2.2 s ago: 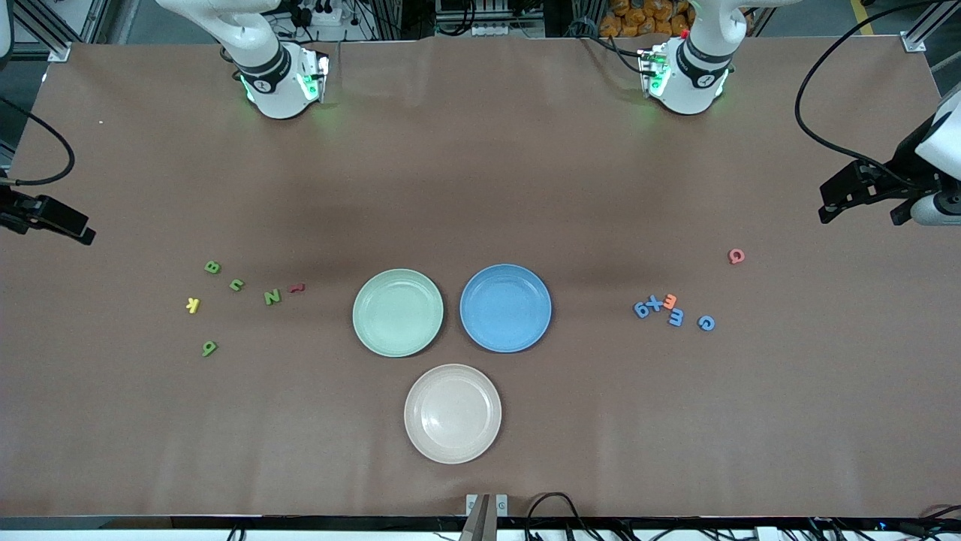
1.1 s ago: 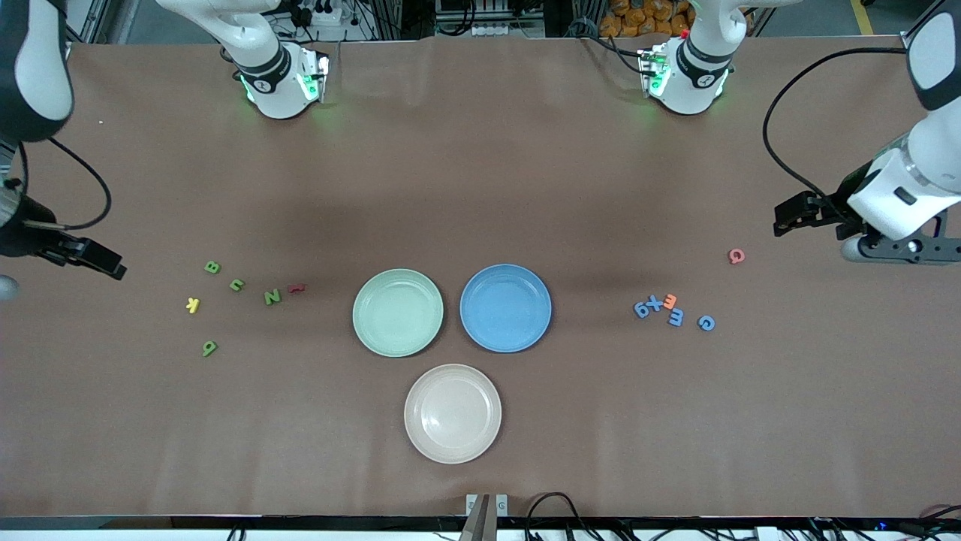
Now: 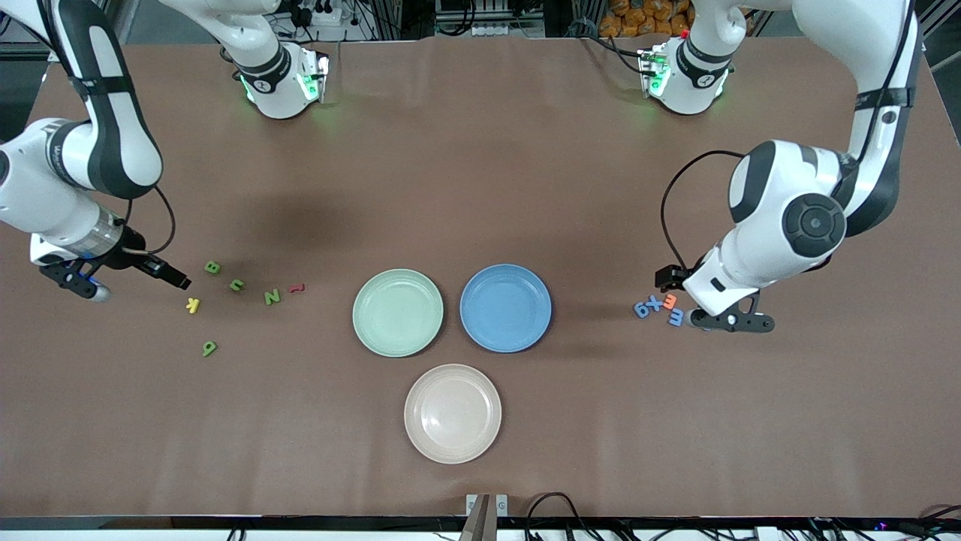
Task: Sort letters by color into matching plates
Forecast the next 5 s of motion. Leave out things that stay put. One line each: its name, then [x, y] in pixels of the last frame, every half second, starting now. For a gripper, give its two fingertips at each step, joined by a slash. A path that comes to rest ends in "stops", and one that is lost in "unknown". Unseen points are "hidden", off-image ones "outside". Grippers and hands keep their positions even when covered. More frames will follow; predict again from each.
robot's left gripper: [664, 289]/[711, 293] [633, 301]/[677, 311] [627, 309]/[668, 321] [637, 304]/[676, 319] [636, 298]/[673, 316] [627, 298]/[663, 316] [624, 303]/[659, 321] [624, 303]/[659, 321] [630, 300]/[665, 319] [634, 293]/[668, 313] [639, 297]/[664, 311]
robot's right gripper: [156, 268]/[187, 285] [172, 267]/[202, 284] [176, 276]/[204, 295] [183, 270]/[210, 288] [189, 263]/[216, 281] [195, 257]/[221, 274] [203, 260]/[220, 271] [206, 263]/[215, 269] [205, 271]/[215, 277] [211, 285]/[224, 288] [236, 297]/[251, 296]

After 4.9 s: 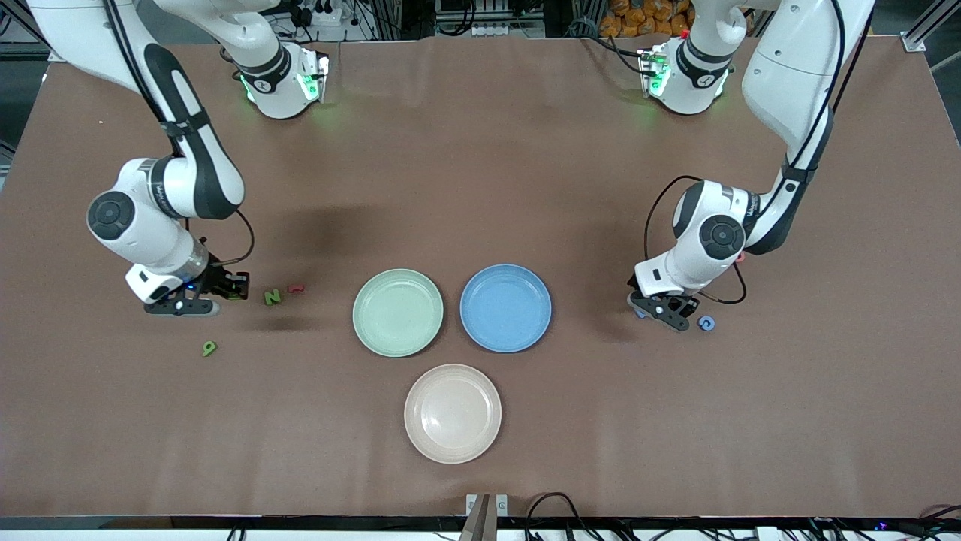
robot's left gripper: [637, 295]/[666, 311] [644, 301]/[657, 307] [637, 300]/[651, 306] [622, 301]/[637, 305] [591, 301]/[607, 303] [553, 302]/[569, 303] [530, 301]/[544, 300] [518, 307]/[540, 304] [524, 321]/[563, 313] [571, 335]/[605, 314] [614, 351]/[638, 319]
robot's right gripper: [230, 295]/[245, 295] [280, 308]/[295, 306] [336, 318]/[351, 319] [362, 316]/[376, 319] [366, 310]/[394, 318] [348, 314]/[386, 323] [290, 334]/[329, 345] [258, 330]/[295, 345] [240, 323]/[275, 340] [236, 315]/[264, 339] [243, 311]/[260, 344]

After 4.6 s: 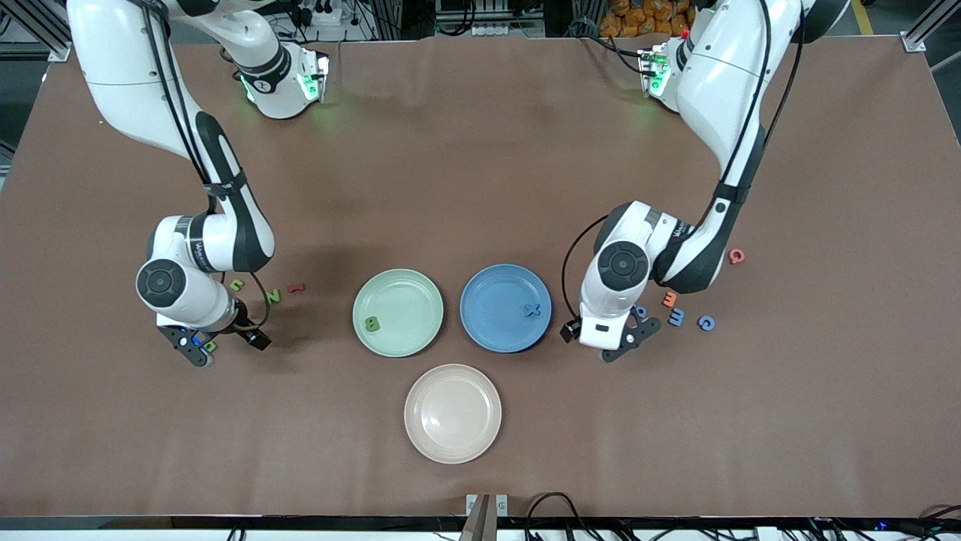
robot's left gripper: [575, 335]/[608, 313] [619, 353]/[642, 320] [630, 353]/[651, 319] [628, 350]/[646, 316] [629, 341]/[647, 307] [629, 336]/[646, 303] [631, 337]/[647, 304] [629, 337]/[644, 304] [628, 336]/[642, 308] [628, 329]/[633, 319] [626, 329]/[631, 320]
robot's right gripper: [236, 314]/[263, 340] [243, 311]/[259, 344] [244, 307]/[254, 342] [256, 300]/[264, 335] [263, 289]/[271, 324] [267, 284]/[276, 318] [269, 285]/[277, 315] [270, 289]/[276, 312] [272, 292]/[275, 305] [274, 292]/[280, 303] [271, 298]/[283, 306]

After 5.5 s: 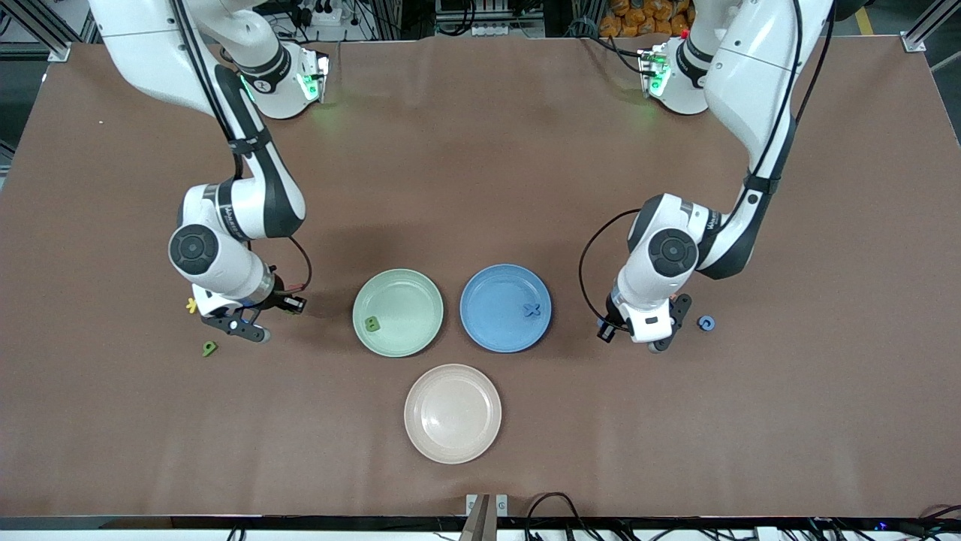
green letter N: hidden [333, 307] [365, 308] [378, 313] stops
robot's left gripper: [605, 331]/[611, 322] [572, 328]/[578, 318] [539, 313]/[546, 304] [522, 312]/[532, 301] [507, 314]/[533, 286] [531, 322]/[561, 298] [570, 329]/[604, 308] [616, 329]/[656, 315] [673, 326]/[717, 318] [696, 321]/[739, 315] [697, 316]/[738, 311]
robot's right gripper: [284, 304]/[297, 309] [324, 305]/[339, 308] [356, 307]/[370, 309] [364, 310]/[388, 312] [347, 313]/[387, 315] [293, 332]/[335, 334] [244, 340]/[285, 346] [201, 335]/[239, 346] [188, 307]/[224, 320] [194, 296]/[225, 313] [204, 285]/[232, 305]

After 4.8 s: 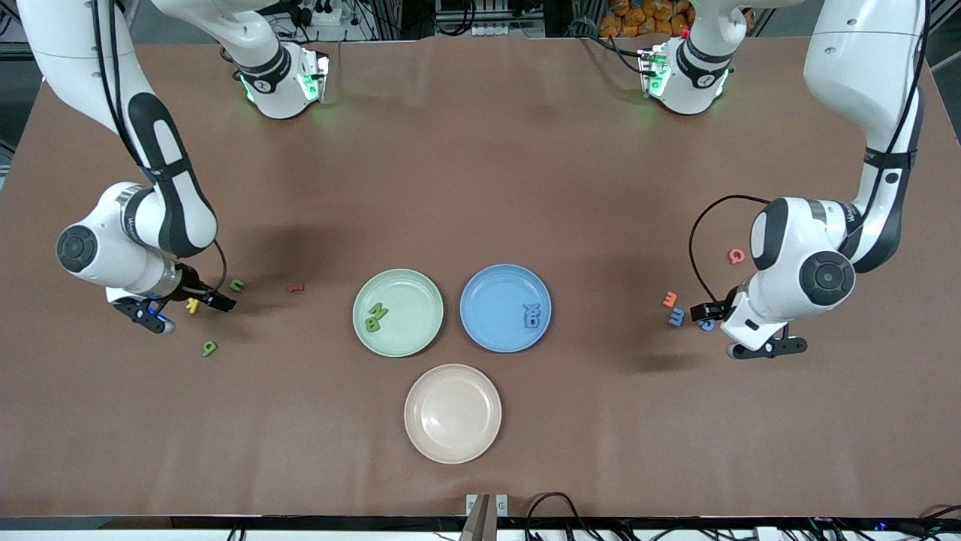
small green letter U: [237, 284] [237, 284] [237, 284] [237, 284] hidden hidden hidden hidden hidden [236, 299] [245, 309]
robot's left gripper: [700, 317]/[742, 312] [696, 317]/[735, 310] [702, 328]/[733, 310] [693, 333]/[721, 311] [693, 334]/[719, 312] [699, 330]/[711, 320] [699, 332]/[709, 324] [671, 335]/[682, 327] [642, 328]/[653, 319] [620, 321]/[630, 312] [600, 314]/[611, 305]
robot's right gripper: [202, 286]/[231, 304] [211, 284]/[235, 307] [221, 278]/[244, 303] [223, 272]/[245, 297] [229, 275]/[246, 293] [234, 278]/[246, 291] [235, 279]/[246, 290] [237, 281]/[244, 288] [238, 282]/[246, 286] [226, 296]/[236, 298] [238, 305]/[249, 307]

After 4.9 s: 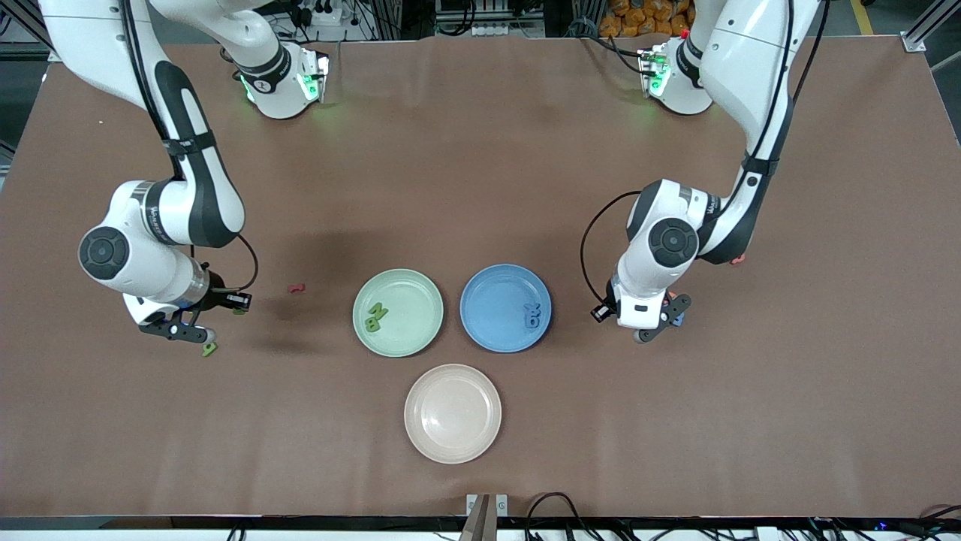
small green letter U: [240, 308] [275, 314] [324, 310] [362, 308] [383, 309] [390, 322] [393, 329] stops
robot's left gripper: [603, 315]/[613, 306] [579, 308]/[589, 299] [565, 309]/[574, 298] [538, 300]/[546, 289] [519, 305]/[528, 293] [514, 314]/[539, 287] [536, 322]/[564, 298] [574, 326]/[605, 306] [626, 331]/[660, 316] [648, 327]/[686, 317] [674, 325]/[714, 326]
robot's right gripper: [235, 304]/[246, 306] [272, 310]/[282, 313] [321, 310]/[332, 310] [351, 308]/[363, 308] [364, 311]/[377, 311] [346, 311]/[386, 309] [313, 322]/[355, 322] [260, 336]/[303, 338] [201, 340]/[244, 348] [184, 339]/[221, 353] [173, 337]/[202, 361]

